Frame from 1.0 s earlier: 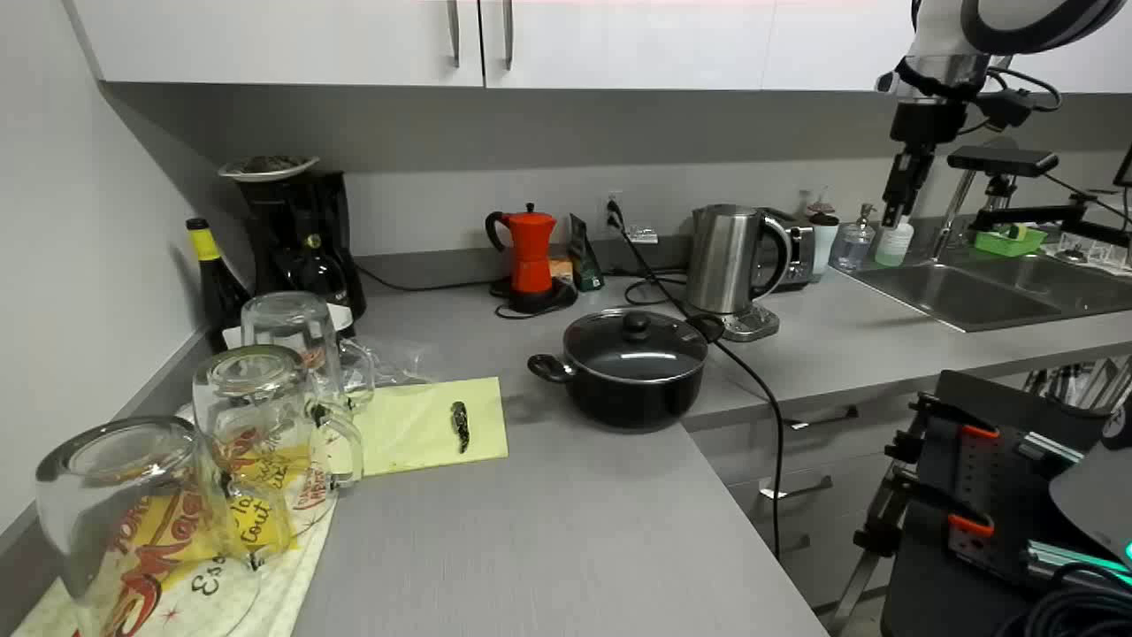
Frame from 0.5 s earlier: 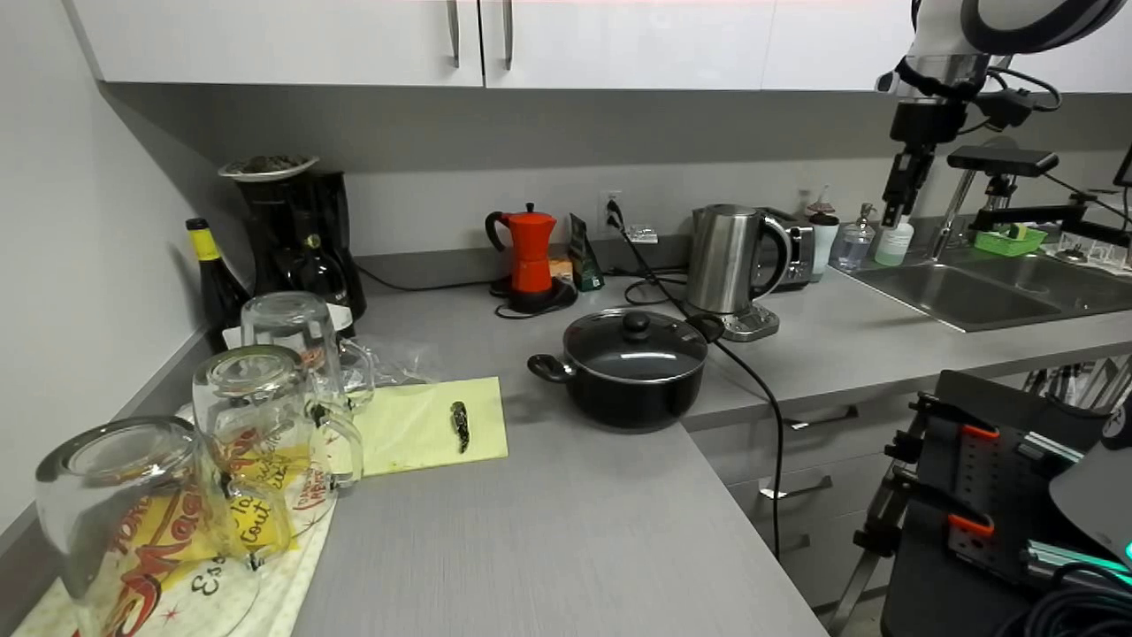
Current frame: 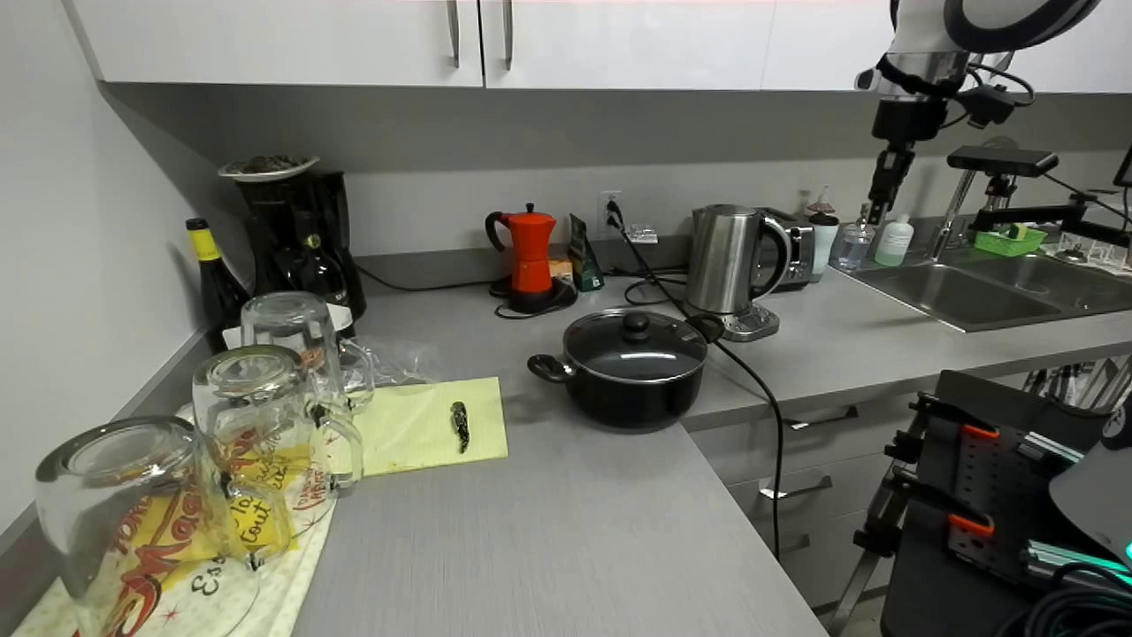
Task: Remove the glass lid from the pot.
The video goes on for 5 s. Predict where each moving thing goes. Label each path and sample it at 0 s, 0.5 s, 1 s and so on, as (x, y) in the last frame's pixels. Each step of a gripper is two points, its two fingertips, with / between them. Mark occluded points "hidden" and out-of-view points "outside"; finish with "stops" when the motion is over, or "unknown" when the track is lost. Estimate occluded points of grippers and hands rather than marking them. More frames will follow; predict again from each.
glass lid with black knob: (635, 343) (635, 343) (635, 343) (635, 343) (635, 343) (635, 343) (635, 343) (635, 343) (635, 343) (633, 332) (638, 320)
gripper: (881, 209)/(870, 226) (800, 206)/(800, 226) (725, 222)/(732, 245) (669, 248)/(683, 271) (648, 281)/(671, 303) (637, 300)/(665, 320) (627, 305)/(658, 323) (624, 309)/(655, 326) (629, 319)/(646, 329) (627, 311)/(643, 320) (632, 287)/(647, 298)

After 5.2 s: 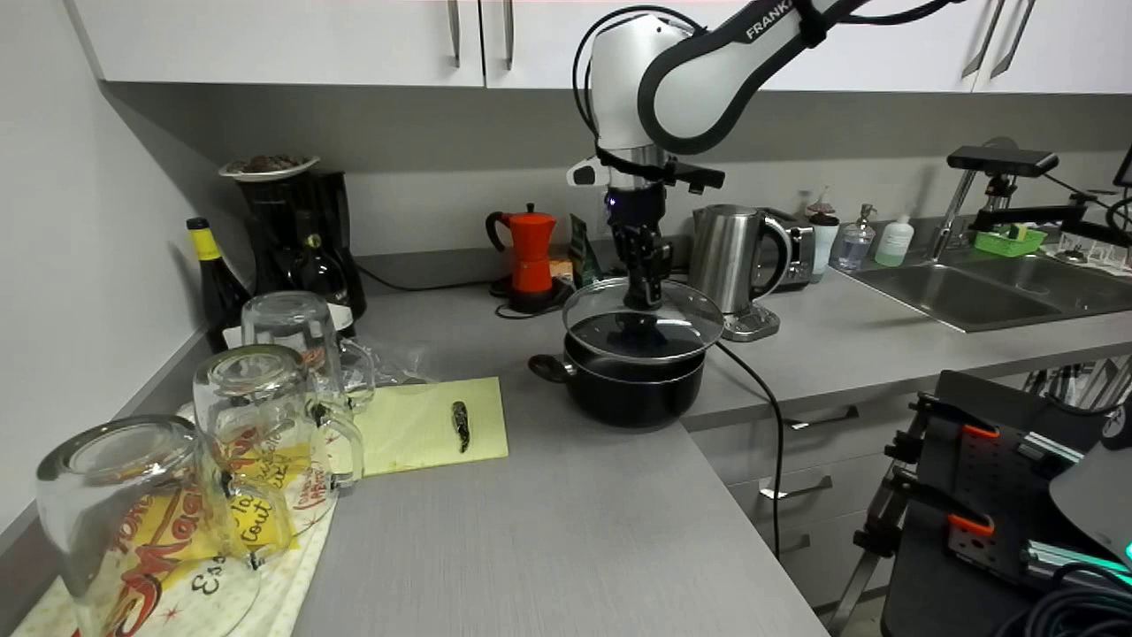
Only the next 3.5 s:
glass lid with black knob: (642, 317) (646, 365) (651, 413) (657, 462) (666, 508) (656, 532) (653, 544) (653, 547)
gripper: (637, 289)/(652, 300) (635, 325)/(652, 340) (638, 367)/(648, 389) (654, 420)/(662, 447) (662, 463)/(669, 495) (654, 491)/(658, 522) (651, 500)/(655, 531) (644, 486)/(658, 544)

